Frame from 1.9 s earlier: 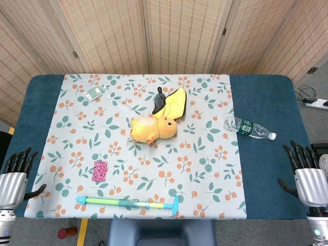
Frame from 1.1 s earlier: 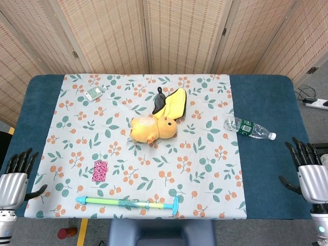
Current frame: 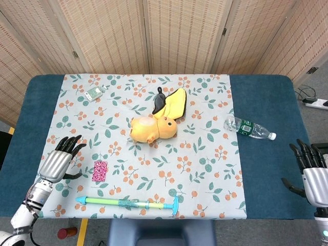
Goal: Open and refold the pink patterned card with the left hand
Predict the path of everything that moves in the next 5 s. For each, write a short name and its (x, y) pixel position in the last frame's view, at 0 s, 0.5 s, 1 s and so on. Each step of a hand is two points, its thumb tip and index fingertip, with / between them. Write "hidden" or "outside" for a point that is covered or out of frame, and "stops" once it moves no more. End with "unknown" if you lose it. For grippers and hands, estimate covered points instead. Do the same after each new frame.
pink patterned card: (100, 171) (100, 171) (100, 171) (100, 171) (100, 171) (98, 171) (97, 171) (95, 171) (83, 170) stops
left robot hand: (81, 174)/(86, 145) (90, 170)/(94, 140) (98, 170)/(101, 138) (103, 170)/(106, 139) (103, 169)/(105, 141) (94, 170)/(96, 140) (101, 172)/(105, 140) (103, 173)/(107, 142) (92, 172)/(93, 142) (91, 172)/(93, 141) (98, 179)/(103, 147)
right robot hand: (282, 178)/(290, 144) (282, 178)/(291, 144) (282, 178)/(290, 143) (282, 178)/(290, 143) (282, 177)/(291, 143) (283, 177)/(292, 143) (284, 177)/(293, 143) (285, 177)/(295, 144) (285, 178)/(296, 144) stops

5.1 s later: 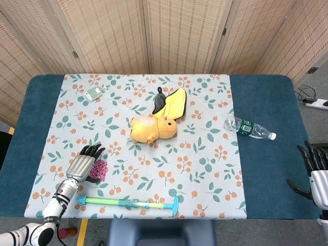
pink patterned card: (97, 171) (97, 170) (97, 170) (97, 168) (97, 160) (98, 156) (99, 155) (99, 151) stops
left robot hand: (99, 180)/(105, 149) (98, 180)/(102, 149) (98, 181)/(102, 150) (96, 179)/(100, 148) (96, 171)/(98, 140) (97, 166)/(99, 135) (97, 166)/(100, 135) (99, 161)/(101, 131) (100, 163)/(102, 134) (98, 174)/(103, 147) (99, 182)/(104, 158)

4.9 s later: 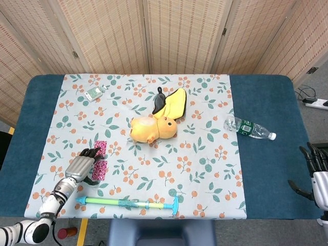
pink patterned card: (99, 171) (99, 171) (100, 170) (99, 169) (92, 168) (82, 169) stops
left robot hand: (99, 182)/(104, 158) (98, 182)/(103, 159) (99, 182)/(104, 159) (97, 180)/(102, 158) (90, 177)/(95, 157) (79, 179)/(85, 158) (76, 179)/(82, 159) (77, 180)/(83, 158) (77, 180)/(85, 157) (80, 173)/(87, 149) (89, 163)/(93, 139)

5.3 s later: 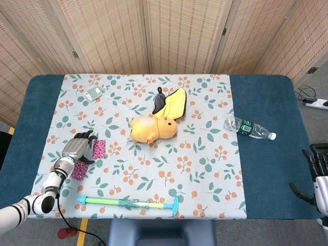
pink patterned card: (99, 149) (99, 149) (99, 149) (99, 150) (99, 154) (91, 163) (83, 168) (80, 170) stops
left robot hand: (94, 161)/(97, 138) (97, 161)/(99, 138) (99, 161)/(101, 138) (100, 161)/(102, 140) (98, 163)/(102, 145) (90, 174)/(96, 153) (80, 179)/(87, 158) (76, 180)/(83, 159) (76, 180)/(83, 158) (75, 179)/(84, 154) (60, 165)/(58, 139)

